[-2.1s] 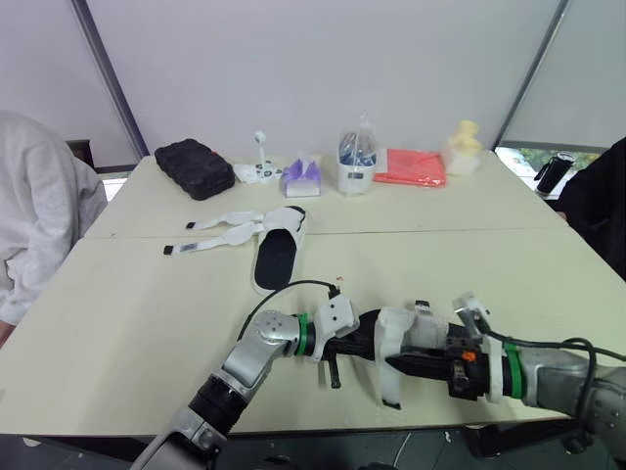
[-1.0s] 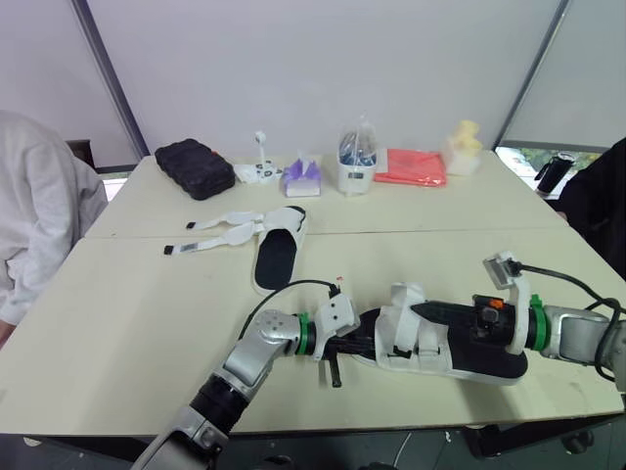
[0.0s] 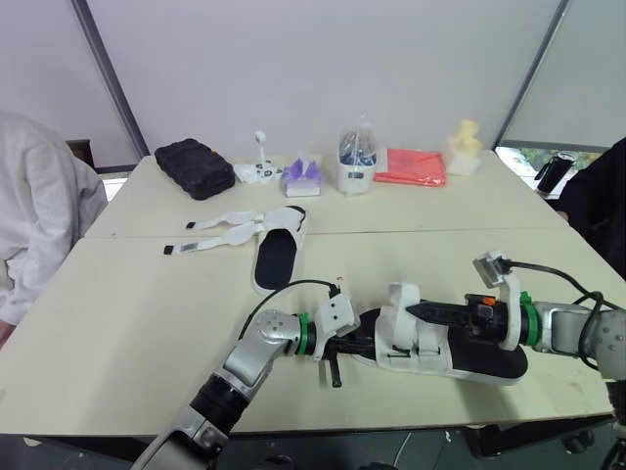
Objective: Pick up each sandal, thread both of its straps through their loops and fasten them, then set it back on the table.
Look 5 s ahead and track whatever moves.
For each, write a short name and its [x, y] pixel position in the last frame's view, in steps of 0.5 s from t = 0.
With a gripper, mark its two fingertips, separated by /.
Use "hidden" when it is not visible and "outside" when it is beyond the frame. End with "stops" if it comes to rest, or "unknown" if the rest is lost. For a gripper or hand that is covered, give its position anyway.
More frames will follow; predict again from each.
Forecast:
right gripper: [405, 309]/[409, 307] [402, 311]/[406, 309] [397, 321]/[410, 308] [387, 348]/[405, 331] [386, 332]/[390, 330] [385, 337]/[389, 335] [390, 325]/[394, 324] [391, 330]/[395, 328] [392, 344]/[396, 341] [393, 354]/[395, 349] [395, 360]/[400, 348]

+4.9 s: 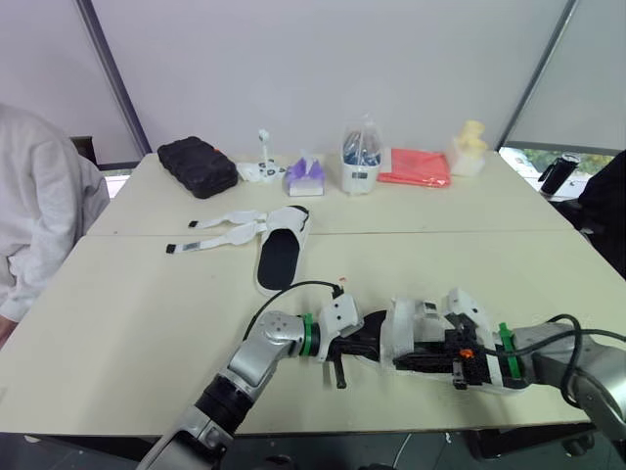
white and black sandal: [439, 348] [438, 343] [433, 340] [417, 343] [422, 346] [432, 350] [435, 353] [438, 355] [438, 353] [435, 347] [432, 340]
white and black sandal: [274, 246] [271, 246] [266, 245] [255, 246] [260, 245] [269, 244] stops
left gripper: [391, 348]/[391, 353] [389, 343]/[389, 349] [381, 330]/[381, 336] [363, 315]/[364, 321] [370, 311]/[371, 317] [383, 310]/[384, 316] [386, 319]/[387, 325] [389, 333]/[389, 339] [388, 336]/[388, 342] stops
right gripper: [393, 363]/[396, 357] [407, 335]/[422, 309] [438, 258]/[473, 249] [474, 189]/[533, 184] [454, 239]/[496, 225] [420, 318]/[436, 293] [414, 364]/[435, 336] [409, 407]/[426, 374] [390, 408]/[407, 376] [382, 393]/[399, 368] [377, 377]/[394, 361]

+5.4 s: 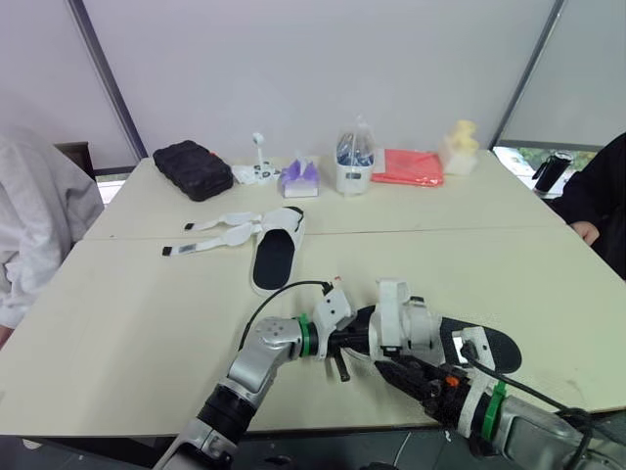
white and black sandal: [429, 335] [433, 336] [433, 336] [433, 336] [432, 336] [431, 335] [434, 340] [436, 346] stops
right gripper: [374, 363]/[390, 355] [392, 362]/[396, 360] [394, 383]/[403, 380] [389, 372]/[413, 361] [385, 363]/[404, 352] [395, 357]/[398, 354] [396, 378]/[400, 375] [395, 417]/[399, 413] [391, 334]/[396, 331] [395, 302]/[406, 294] [394, 286]/[405, 277]

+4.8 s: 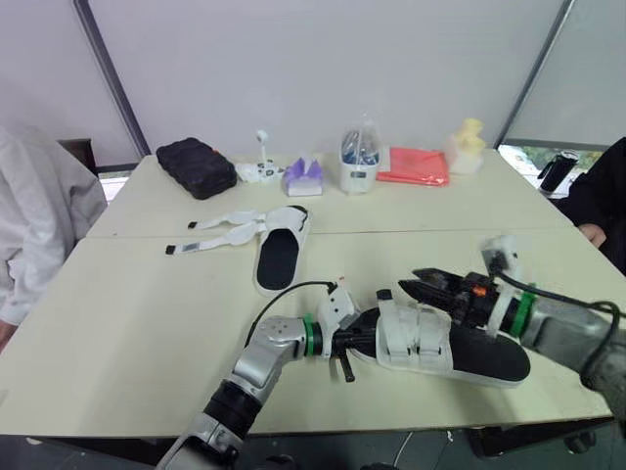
white and black sandal: [438, 344] [439, 344] [440, 343] [438, 339] [438, 338] [438, 338] [437, 338] [437, 338] [427, 321] [435, 258] [440, 226]
white and black sandal: [273, 246] [274, 246] [275, 246] [273, 246] [272, 246] [272, 246] [271, 247] [273, 247] [263, 247] [253, 247] [248, 247]
left gripper: [389, 337]/[389, 343] [390, 337]/[390, 343] [391, 337]/[391, 343] [391, 334]/[391, 340] [391, 334]/[391, 340] [391, 334]/[391, 340] [391, 335]/[391, 341] [391, 335]/[391, 341] [368, 311]/[368, 317] [333, 274]/[322, 279] [309, 252]/[289, 256]
right gripper: [398, 283]/[412, 272] [387, 290]/[394, 284] [377, 292]/[380, 289] [389, 286]/[392, 283] [392, 293]/[405, 280] [412, 306]/[431, 292] [437, 325]/[451, 321] [410, 328]/[422, 332] [393, 305]/[402, 311] [412, 234]/[418, 239] [422, 188]/[428, 198]

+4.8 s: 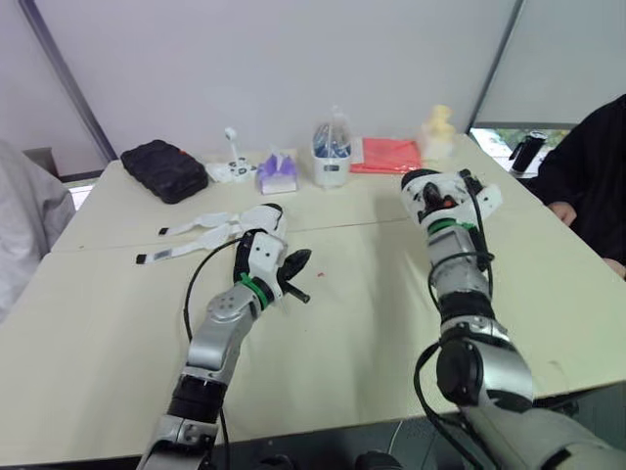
white and black sandal: [442, 213] [436, 246] [438, 249] [439, 249] [441, 250] [441, 250] [445, 251] [444, 251] [444, 251] [449, 253] [456, 255]
white and black sandal: [248, 247] [247, 247] [246, 248] [247, 248] [249, 248] [249, 248] [252, 247] [254, 246] [266, 241] [304, 295] [323, 308]
left gripper: [311, 251]/[291, 255] [305, 254]/[285, 258] [300, 258]/[275, 257] [259, 247]/[237, 243] [214, 255]/[189, 239] [245, 253]/[221, 199] [272, 233]/[248, 201] [273, 228]/[259, 207] [288, 231]/[283, 219] [317, 294]/[322, 288] [345, 307]/[350, 303]
right gripper: [427, 184]/[432, 189] [413, 194]/[421, 211] [417, 211]/[443, 220] [373, 186]/[416, 180] [367, 223]/[409, 207] [335, 246]/[374, 227] [331, 249]/[370, 229] [331, 289]/[361, 260] [337, 316]/[359, 282] [379, 329]/[398, 295] [379, 340]/[399, 305]

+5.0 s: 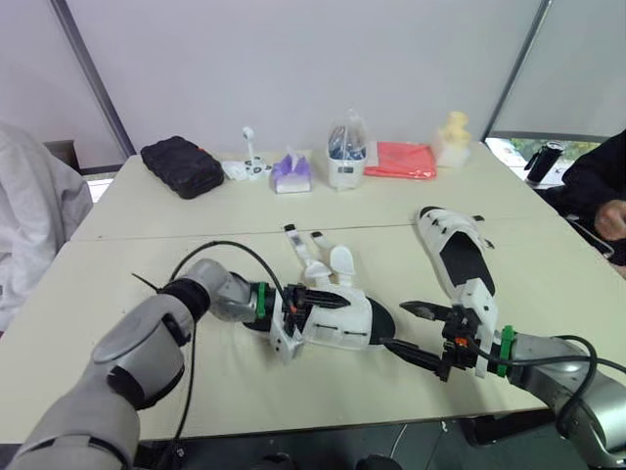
white and black sandal: [456, 255] [455, 255] [452, 254] [449, 253] [445, 252] [443, 252] [441, 252] [441, 252] [438, 252] stops
white and black sandal: [323, 308] [322, 309] [321, 311] [317, 312] [314, 312] [312, 312] [311, 312] [310, 311] [308, 313] stops
left gripper: [345, 307]/[350, 303] [337, 310]/[350, 284] [327, 303]/[333, 277] [299, 281]/[287, 266] [282, 264]/[257, 258] [299, 259]/[291, 257] [305, 240]/[300, 238] [298, 237]/[295, 235] [316, 266]/[320, 260] [311, 279]/[316, 268] [300, 285]/[310, 251]
right gripper: [379, 340]/[399, 305] [383, 336]/[402, 302] [382, 330]/[398, 302] [376, 327]/[384, 311] [369, 325]/[371, 320] [359, 328]/[360, 322] [352, 326]/[353, 320] [352, 326]/[353, 320] [350, 323]/[351, 317] [350, 320]/[351, 314] [348, 318]/[349, 312]

